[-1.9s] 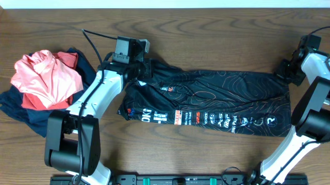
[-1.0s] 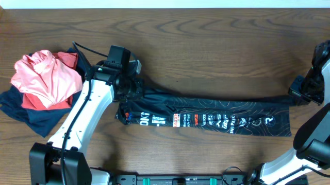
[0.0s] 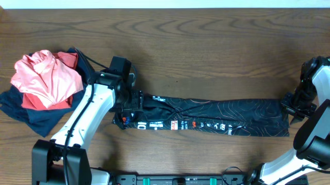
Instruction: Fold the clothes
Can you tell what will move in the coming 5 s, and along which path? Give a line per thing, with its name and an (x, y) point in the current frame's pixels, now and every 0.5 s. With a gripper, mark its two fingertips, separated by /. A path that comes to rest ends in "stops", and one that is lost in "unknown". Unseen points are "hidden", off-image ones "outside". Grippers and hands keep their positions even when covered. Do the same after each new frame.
black printed jersey: (204, 116) (204, 116) (203, 116) (203, 117) (205, 117) (193, 115) (189, 115) stops
robot's left gripper: (124, 108)/(142, 106) (123, 105)/(143, 103) (124, 104)/(144, 102) (124, 103)/(144, 101) (125, 102)/(144, 100) (125, 103)/(144, 100) (124, 104)/(144, 102) (124, 105)/(144, 102) (124, 105)/(144, 102) (124, 106)/(144, 103) (125, 109)/(148, 106)
robot's right gripper: (284, 120)/(290, 123) (274, 106)/(297, 118) (264, 112)/(285, 120) (275, 116)/(275, 116) (274, 110)/(274, 110) (235, 106)/(238, 106) (204, 106)/(220, 106) (214, 113)/(232, 112) (213, 122)/(213, 122) (194, 122)/(201, 121) (209, 104)/(221, 104)

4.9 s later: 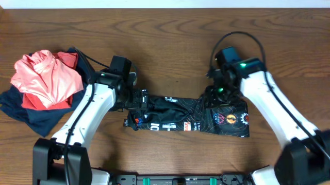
black printed jersey: (189, 115) (189, 115) (176, 114) (165, 112) (169, 113) (174, 114) (175, 114) (175, 114) (182, 116) (160, 99) (115, 70)
robot's left gripper: (124, 108)/(147, 105) (130, 117)/(152, 114) (139, 119)/(140, 118) (111, 103)/(112, 103) (163, 105)/(164, 105) (183, 115)/(196, 120) (141, 82)/(164, 83) (144, 102)/(164, 99) (165, 110)/(172, 110) (157, 103)/(158, 103) (104, 68)/(105, 68)
robot's right gripper: (206, 105)/(217, 105) (212, 104)/(224, 104) (218, 103)/(230, 104) (241, 99)/(254, 102) (242, 100)/(255, 103) (240, 101)/(257, 104) (238, 101)/(255, 104) stops

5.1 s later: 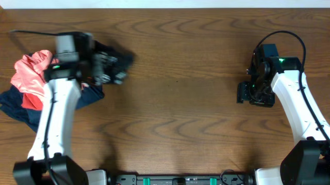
black printed jersey: (106, 64) (51, 66) (40, 73) (46, 74) stops
robot's left gripper: (89, 63)/(89, 63) (28, 75)/(29, 74) (16, 94)/(20, 85) (12, 93)/(20, 76) (92, 63)/(110, 55) (104, 105)/(130, 101) (93, 112)/(121, 108) (92, 122)/(120, 118) stops
robot's right gripper: (237, 101)/(255, 104) (237, 100)/(255, 103) (237, 100)/(255, 103) (236, 99)/(256, 103) (224, 85)/(248, 89) (240, 96)/(264, 104) (257, 96)/(287, 99) (255, 121)/(286, 124) (254, 122)/(285, 126) (251, 120)/(283, 118) (246, 105)/(278, 101)

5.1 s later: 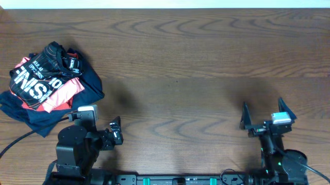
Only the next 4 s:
robot's left gripper: (92, 122)/(120, 118) (92, 122)/(120, 119) (92, 122)/(120, 118) (92, 122)/(120, 118) (90, 124)/(117, 119) (82, 123)/(108, 117) (81, 102)/(106, 98) (85, 108)/(109, 103) (85, 108)/(109, 103)
robot's right gripper: (244, 103)/(276, 98) (240, 105)/(270, 102) stops

